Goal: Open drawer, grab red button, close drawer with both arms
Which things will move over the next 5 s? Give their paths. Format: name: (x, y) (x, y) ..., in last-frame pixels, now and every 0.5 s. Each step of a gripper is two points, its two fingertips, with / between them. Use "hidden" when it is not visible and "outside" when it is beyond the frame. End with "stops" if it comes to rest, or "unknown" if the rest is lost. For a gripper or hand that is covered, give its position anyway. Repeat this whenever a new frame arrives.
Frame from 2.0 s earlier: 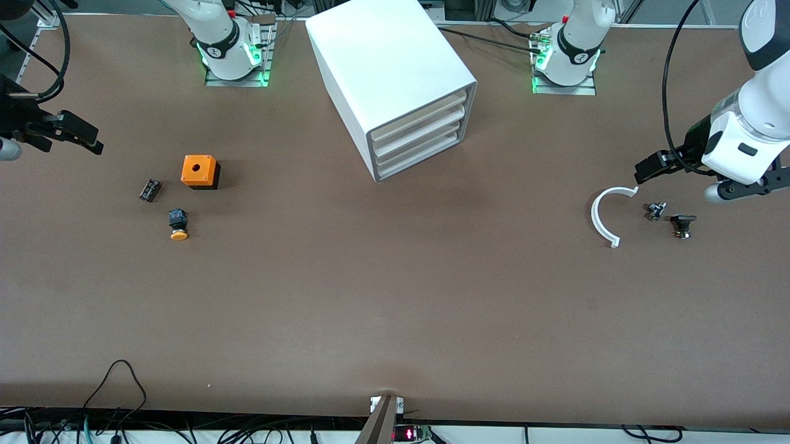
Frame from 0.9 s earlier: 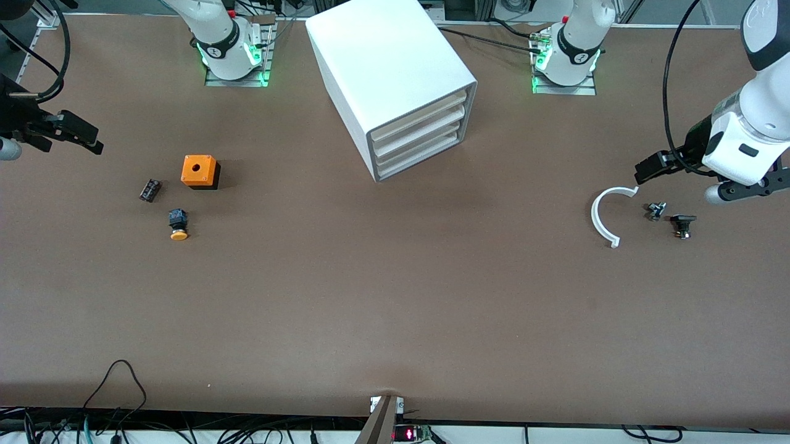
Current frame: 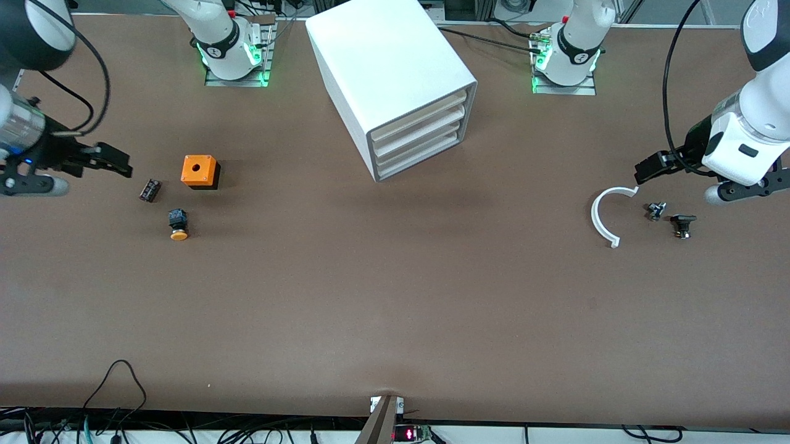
white drawer: (404, 97) (404, 97) (404, 97) (404, 97) (404, 97) (404, 97) (404, 97) (404, 97) (418, 124) (435, 149) (438, 157)
red push button: hidden hidden hidden hidden hidden hidden hidden hidden (426, 144) (441, 164) (443, 173)
robot's left gripper: (638, 180)/(682, 169) (638, 180)/(683, 170) (632, 178)/(677, 169) (539, 171)/(577, 169) (478, 150)/(506, 152) (455, 124)/(477, 137) (439, 120)/(461, 135) (439, 121)/(457, 133) (453, 147)/(460, 152) (475, 173)/(482, 176) (481, 182)/(502, 192)
robot's right gripper: (81, 172)/(127, 173) (94, 185)/(140, 184) (102, 187)/(149, 184) (108, 188)/(155, 183) (120, 190)/(167, 180) (133, 192)/(181, 179) (161, 205)/(207, 190) (221, 198)/(265, 176) (281, 184)/(315, 154) (335, 187)/(359, 151) (385, 189)/(397, 153)

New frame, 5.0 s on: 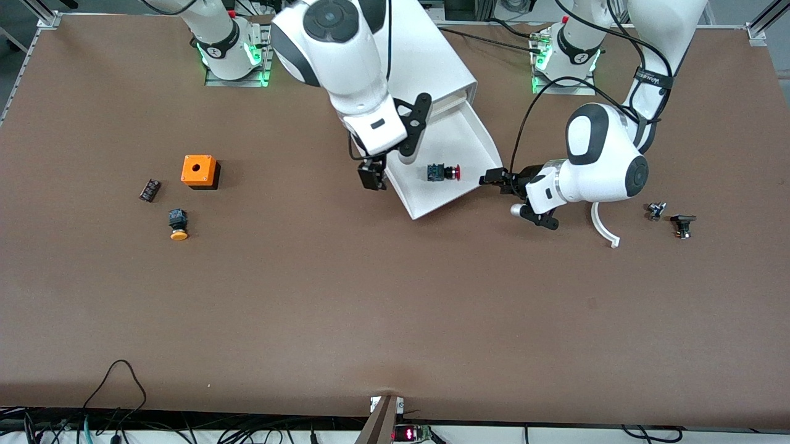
red push button: (443, 173) (443, 173) (443, 173) (443, 173) (443, 173) (442, 177) (441, 178) (399, 200) (308, 246) (260, 237) (238, 229)
robot's left gripper: (480, 182)/(500, 190) (534, 212)/(561, 222) (610, 183)/(647, 197) (655, 156)/(702, 164) (648, 160)/(695, 162) (653, 164)/(701, 165) (655, 165)/(703, 166) (657, 171)/(706, 172) (643, 178)/(691, 181) (634, 180)/(682, 183) (580, 203)/(622, 201)
robot's right gripper: (382, 188)/(395, 152) (406, 187)/(404, 153) (428, 180)/(423, 148) (434, 185)/(430, 153) (436, 186)/(433, 156) (436, 185)/(435, 172) (434, 190)/(434, 175) (389, 211)/(398, 197) (296, 242)/(313, 233) (258, 226)/(274, 226) (223, 228)/(238, 229)

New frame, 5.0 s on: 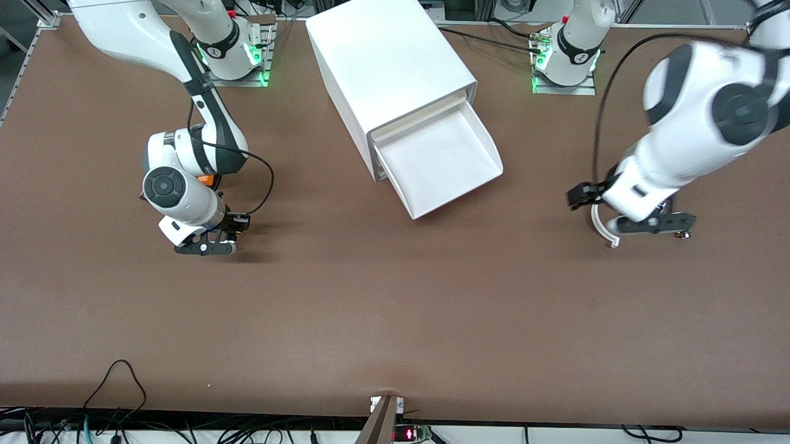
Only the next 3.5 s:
white drawer: (438, 157) (438, 157) (434, 152) (418, 125) (406, 104) (404, 97) stops
robot's left gripper: (574, 205)/(616, 203) (505, 227)/(539, 217) (464, 202)/(495, 192) (434, 168)/(464, 158) (421, 146)/(450, 138) (422, 142)/(452, 134) (490, 206)/(520, 198) (595, 202)/(629, 193)
robot's right gripper: (224, 228)/(239, 229) (229, 223)/(244, 223) (201, 224)/(236, 226) (179, 221)/(219, 223) (118, 207)/(161, 214) (48, 179)/(96, 183) (40, 143)/(89, 146) (45, 139)/(93, 142)

